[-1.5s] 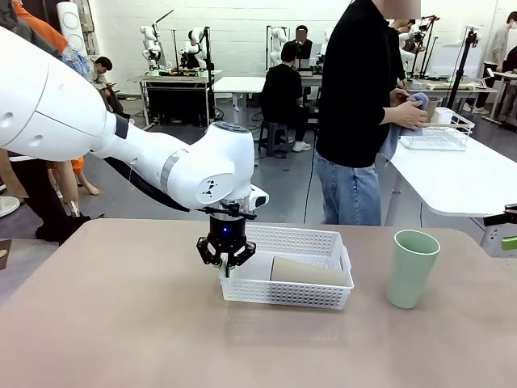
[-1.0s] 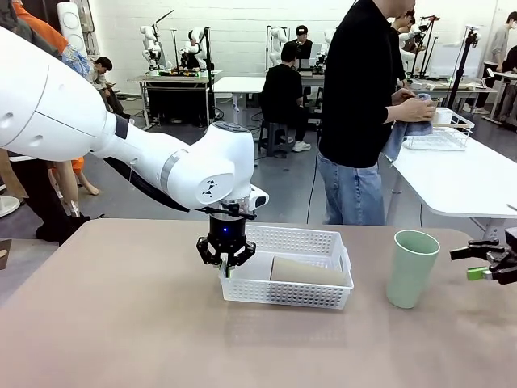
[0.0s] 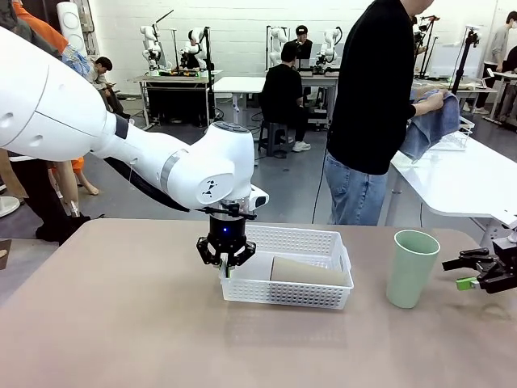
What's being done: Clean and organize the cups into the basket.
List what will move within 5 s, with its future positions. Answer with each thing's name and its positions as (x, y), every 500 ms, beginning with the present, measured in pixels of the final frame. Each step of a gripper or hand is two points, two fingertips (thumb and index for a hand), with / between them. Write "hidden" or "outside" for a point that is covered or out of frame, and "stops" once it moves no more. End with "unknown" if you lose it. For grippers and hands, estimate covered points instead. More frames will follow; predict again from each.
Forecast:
blue cloth: (430, 124) (433, 119) (436, 114) (439, 109) (438, 106) (435, 107) (433, 107) (432, 106) (436, 108) stops
hand on the left: (441, 93)/(444, 97) (441, 87)/(447, 92) (440, 80)/(449, 87) (435, 79)/(444, 85) (431, 83)/(438, 87) (427, 84)/(432, 87) (426, 83)/(431, 86) (425, 80)/(431, 85) (428, 83)/(434, 86) stops
robot's right gripper: (444, 268)/(457, 285) (434, 263)/(448, 281) (424, 258)/(440, 278) (417, 256)/(432, 277) (409, 260)/(425, 280) (406, 261)/(422, 282) (404, 264)/(422, 285) (403, 268)/(425, 287) (394, 269)/(416, 288) (386, 270)/(405, 288) (389, 277)/(393, 282)

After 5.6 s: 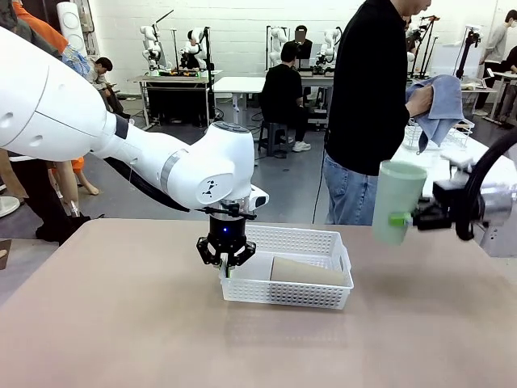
green cup: (397, 201) (398, 177) (383, 185) (324, 208) (306, 228) (308, 231) (302, 234) (301, 234) (301, 236) (302, 243) (301, 252)
blue cloth: (436, 110) (437, 105) (434, 105) (432, 103) hidden (435, 118) (427, 124) (423, 124) (423, 127) stops
hand on the left: (427, 86)/(434, 88) (427, 81)/(432, 84) (427, 82)/(432, 85) outside outside outside outside outside outside (430, 96)/(437, 99) (430, 95)/(438, 99)
robot's right gripper: (378, 206)/(389, 220) (379, 182)/(388, 194) (372, 190)/(381, 203) (316, 219)/(321, 235) (305, 232)/(311, 249) (309, 235)/(315, 252) (303, 238)/(306, 255) (302, 238)/(305, 255) (302, 239)/(305, 255) (304, 247)/(307, 263) (303, 244)/(306, 263)

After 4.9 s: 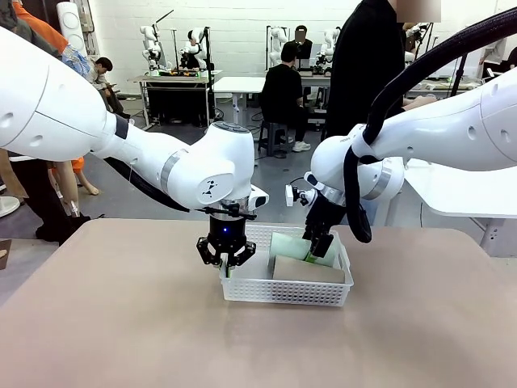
brown cup: hidden hidden hidden (418, 103) (421, 112) (417, 162) (413, 213) (403, 264) stops
blue cloth: (422, 131) (422, 131) (423, 133) (433, 134) (425, 132) (428, 133) (431, 133) (433, 132) (424, 127) (408, 126) (408, 125)
hand on the left: (430, 95)/(438, 99) (431, 95)/(439, 99) outside (458, 97)/(464, 106) (437, 86)/(456, 96) (427, 132)/(430, 148) (417, 179)/(403, 200) (423, 215)/(399, 231) (438, 153)/(439, 163) (421, 94)/(431, 99) (419, 93)/(429, 97)
hand on the right: outside outside outside outside (418, 96)/(425, 102) (433, 104)/(432, 108) (447, 112)/(439, 113) (449, 109)/(442, 110) (436, 104)/(433, 106) (417, 93)/(421, 97) (413, 91)/(419, 95)
robot's right gripper: (303, 245)/(306, 263) (303, 244)/(306, 263) (317, 199)/(318, 219) (407, 178)/(419, 198) (455, 207)/(472, 227) (460, 211)/(471, 228) (459, 210)/(471, 227) (459, 210)/(472, 227) (459, 210)/(472, 227) (456, 214)/(469, 232) (427, 253)/(436, 274)

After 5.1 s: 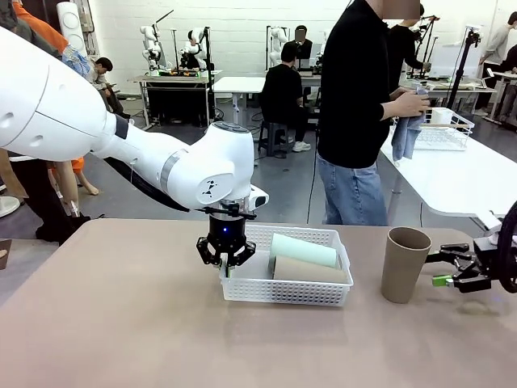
brown cup: (404, 264) (404, 264) (404, 264) (404, 264) (404, 264) (403, 264) (399, 264) (398, 263) (392, 199) (396, 171) (389, 173)
blue cloth: (408, 125) (410, 125) (422, 134) (425, 132) (442, 122) (482, 134) (460, 173) (459, 168) stops
hand on the left: (418, 93)/(429, 97) (425, 92)/(436, 98) (437, 91)/(443, 91) (452, 96)/(458, 101) (468, 108)/(472, 113) outside (464, 166)/(462, 179) (498, 160)/(501, 170) outside outside outside
hand on the right: (413, 91)/(418, 95) (417, 91)/(422, 95) (432, 89)/(439, 89) (441, 81)/(439, 86) (454, 72)/(452, 77) (470, 89)/(469, 96) (426, 131)/(427, 137) outside outside outside outside
robot's right gripper: (425, 259)/(433, 279) (422, 262)/(430, 282) (415, 262)/(425, 283) (407, 262)/(422, 284) (400, 267)/(416, 289) (388, 269)/(404, 291) (380, 272)/(392, 289) (378, 270)/(391, 288) (378, 219)/(386, 239) (383, 185)/(389, 204) (383, 186)/(388, 206)

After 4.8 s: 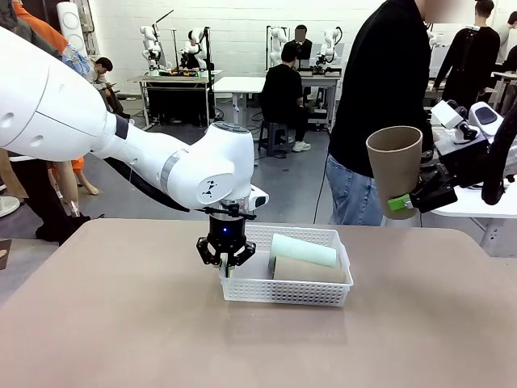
brown cup: (396, 171) (380, 176) (334, 209) (325, 226) (314, 234) (309, 235) (308, 237) (308, 241) (305, 243) (304, 244) (309, 244)
hand on the left: outside outside outside (460, 167)/(472, 173) (468, 166)/(480, 173) (427, 180)/(434, 185) (395, 194)/(391, 202) (392, 200)/(384, 210) (394, 205)/(382, 212) (396, 209)/(381, 214) (395, 211)/(379, 216)
robot's right gripper: (383, 186)/(388, 205) (372, 190)/(377, 211) (336, 217)/(341, 238) (339, 238)/(343, 258) (321, 244)/(324, 263) (318, 243)/(320, 262) (317, 244)/(320, 262) (317, 247)/(320, 266) (315, 244)/(320, 267) (317, 233)/(320, 255) (372, 184)/(372, 203)

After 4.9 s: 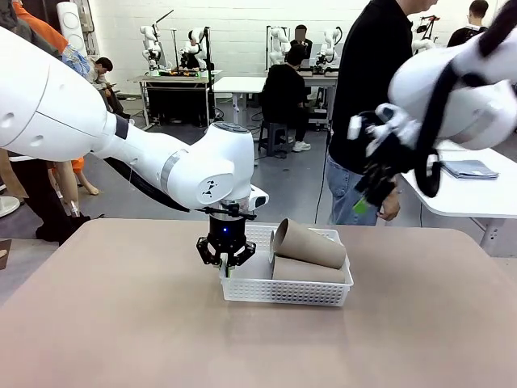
green cup: (301, 252) (301, 252) (301, 252) (301, 252) (301, 252) (301, 252) (301, 251) (267, 241) (245, 235) (231, 232) (216, 226)
brown cup: (309, 244) (309, 244) (309, 244) (309, 244) (309, 244) (309, 244) (309, 243) (275, 233) (252, 225) (239, 221) (224, 216)
beige cup: (308, 275) (308, 275) (308, 275) (308, 275) (308, 275) (308, 275) (306, 274) (270, 262) (247, 254) (233, 250) (217, 243)
white plastic basket: (286, 267) (286, 267) (286, 267) (286, 267) (286, 267) (286, 267) (285, 265) (249, 251) (226, 243) (212, 238) (196, 230)
robot's left gripper: (227, 276)/(224, 276) (227, 276)/(224, 276) (227, 276)/(224, 276) (227, 276)/(224, 276) (227, 276)/(224, 276) (227, 276)/(224, 276) (227, 275)/(224, 275) (194, 246)/(191, 246) (160, 233)/(157, 232) (160, 234)/(157, 234) (140, 224)/(138, 223)
robot's right gripper: (358, 191)/(357, 210) (431, 200)/(440, 218) (458, 218)/(467, 238) (455, 219)/(465, 239) (455, 219)/(465, 239) (455, 219)/(465, 239) (455, 221)/(465, 241) (480, 247)/(488, 254) (515, 247)/outside (513, 244)/outside outside

